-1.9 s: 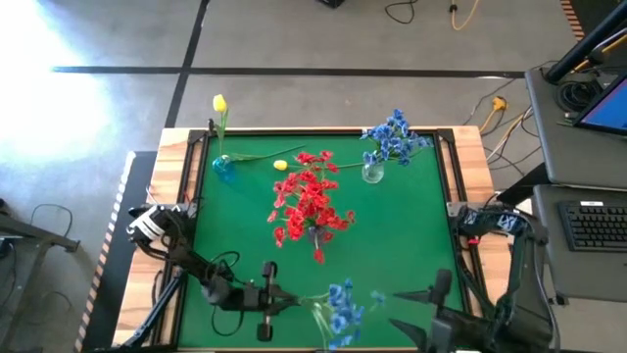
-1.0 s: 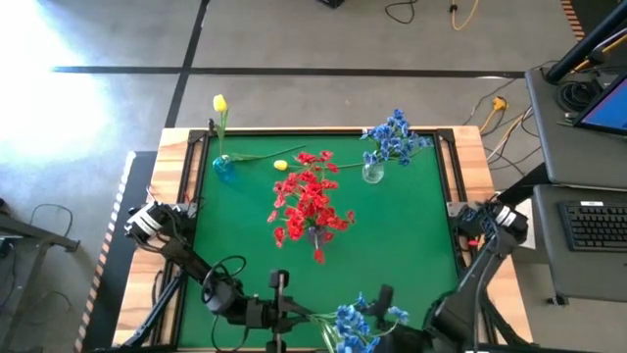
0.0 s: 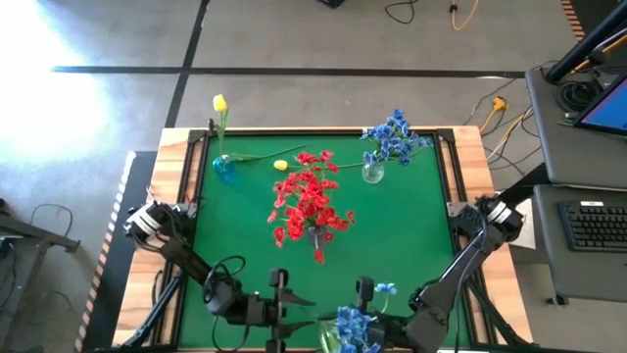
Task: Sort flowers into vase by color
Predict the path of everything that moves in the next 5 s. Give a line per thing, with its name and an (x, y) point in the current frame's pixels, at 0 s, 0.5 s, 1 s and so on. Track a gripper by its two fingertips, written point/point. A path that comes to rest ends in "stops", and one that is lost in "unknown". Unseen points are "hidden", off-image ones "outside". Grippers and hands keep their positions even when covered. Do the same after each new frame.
blue flower bunch: (355, 328) (398, 251) (397, 162) (379, 145) (378, 137) (379, 136) (378, 137) stops
robot's left gripper: (315, 308)/(315, 322) (309, 294)/(308, 319) (286, 260)/(286, 285) (266, 204)/(269, 227) (256, 184)/(260, 207) (249, 175)/(256, 197) stops
robot's right gripper: (319, 321)/(320, 319) (373, 225)/(374, 224) (387, 162)/(388, 161) (371, 144)/(372, 143) (374, 136)/(375, 135) (375, 137)/(376, 137) (376, 139)/(377, 138) (373, 139)/(375, 138) (370, 141)/(378, 136) (368, 138)/(382, 130) (367, 138)/(379, 131)

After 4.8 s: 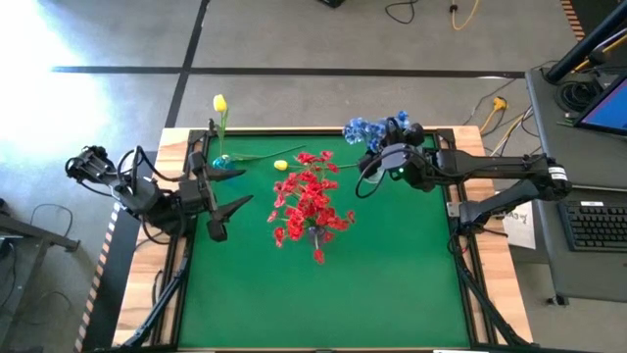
robot's left gripper: (246, 173)/(253, 195) (245, 173)/(252, 195) (243, 171)/(250, 193) (243, 171)/(250, 193) (244, 172)/(250, 194) (244, 171)/(250, 193) (242, 169)/(250, 190) (244, 169)/(251, 191) (253, 177)/(260, 198) (264, 153)/(268, 175) (263, 146)/(264, 166)
robot's right gripper: (365, 139)/(380, 130) (369, 137)/(375, 133) (371, 141)/(374, 139) (368, 145)/(376, 140) (368, 146)/(382, 139) (369, 146)/(385, 137) (375, 148)/(393, 138) (378, 142)/(395, 132) (379, 136)/(397, 124) (379, 133)/(398, 119) (379, 138)/(397, 124)

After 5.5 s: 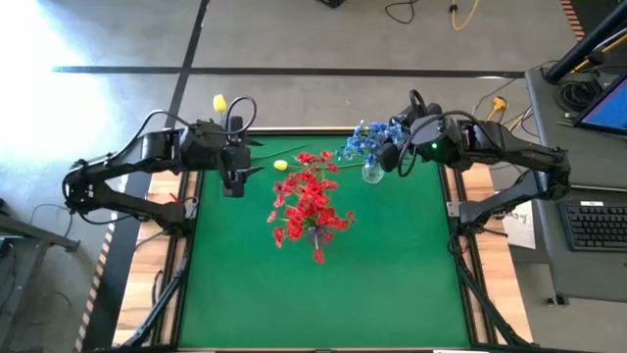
yellow tulip: (312, 167) (312, 167) (312, 167) (312, 167) (312, 167) (312, 166) (312, 165) (311, 160) (303, 134) (291, 117) (287, 127)
robot's left gripper: (262, 147)/(262, 166) (271, 137)/(274, 154) (281, 151)/(284, 167) (293, 156)/(295, 171) (296, 160)/(299, 174) (295, 158)/(298, 172) (295, 162)/(297, 169) (294, 162)/(294, 163) (292, 148)/(292, 148) (277, 126)/(277, 126) (270, 147)/(270, 147)
robot's right gripper: (375, 135)/(393, 120) (374, 139)/(392, 124) (374, 140)/(391, 125) (373, 141)/(390, 127) (373, 144)/(390, 130) (373, 144)/(390, 130) (373, 143)/(390, 130) (373, 143)/(390, 130) (373, 143)/(389, 130) (359, 130)/(375, 115) (309, 131)/(319, 112)

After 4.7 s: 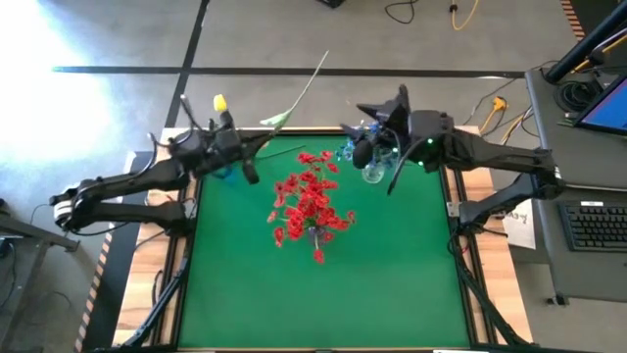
yellow tulip: (285, 115) (288, 134) (288, 136) (289, 138) (291, 143) (293, 141) (285, 147) (275, 155) (272, 155) (271, 152) (265, 152)
robot's left gripper: (272, 132)/(272, 132) (273, 156)/(273, 156) (274, 162)/(274, 162) (275, 162)/(275, 162) (280, 164)/(280, 164) (278, 158)/(278, 160) (264, 149)/(267, 164) (260, 176)/(251, 193) (274, 165)/(267, 183) (290, 158)/(286, 176) (283, 163)/(283, 164)
robot's right gripper: (343, 124)/(357, 108) (301, 127)/(312, 109) (301, 127)/(308, 114) (304, 120)/(304, 120) (303, 120)/(306, 116) (302, 123)/(302, 122) (298, 151)/(298, 151) (291, 192)/(291, 192) (277, 192)/(277, 192) stops

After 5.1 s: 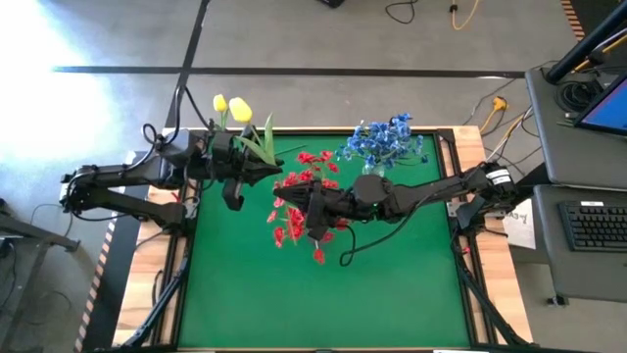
yellow tulip: (264, 153) (250, 153) (223, 155) (207, 148) (209, 133) (205, 129) (206, 130) (207, 131) (207, 132) (207, 136) (210, 145)
robot's left gripper: (283, 163)/(283, 164) (276, 165)/(276, 165) (234, 159)/(234, 159) (234, 151)/(234, 151) (218, 134)/(218, 134) (206, 126)/(206, 126) (206, 124)/(206, 124) (209, 124)/(209, 124) (211, 126)/(211, 126) (210, 131)/(210, 131) (207, 134)/(213, 134)
robot's right gripper: (277, 192)/(277, 192) (279, 185)/(279, 187) (285, 173)/(288, 173) (302, 147)/(313, 137) stops

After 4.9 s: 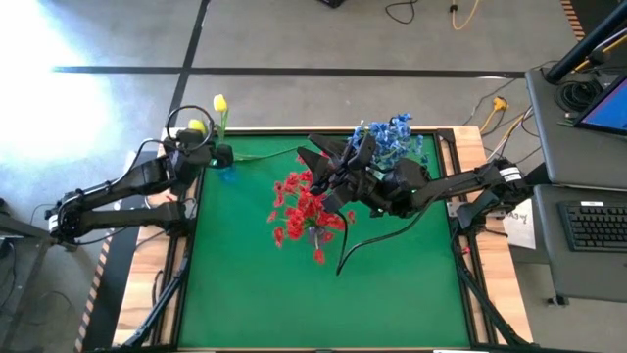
yellow tulip: (211, 145) (208, 146) (204, 141) (205, 143) (210, 143) (211, 134) stops
robot's left gripper: (208, 134)/(212, 134) (205, 132)/(218, 135) (193, 123)/(212, 127) (196, 133)/(217, 137) (201, 142)/(221, 148) (200, 144)/(219, 152) (200, 140)/(218, 150) (247, 159)/(257, 178) (257, 165)/(260, 187) (262, 153)/(265, 174) (269, 145)/(272, 165)
robot's right gripper: (302, 147)/(313, 136) (305, 143)/(316, 131) (306, 142)/(320, 127) (308, 143)/(321, 128) (308, 145)/(321, 131) (337, 120)/(358, 105) (346, 123)/(362, 104) (346, 151)/(356, 131) (342, 153)/(353, 134) stops

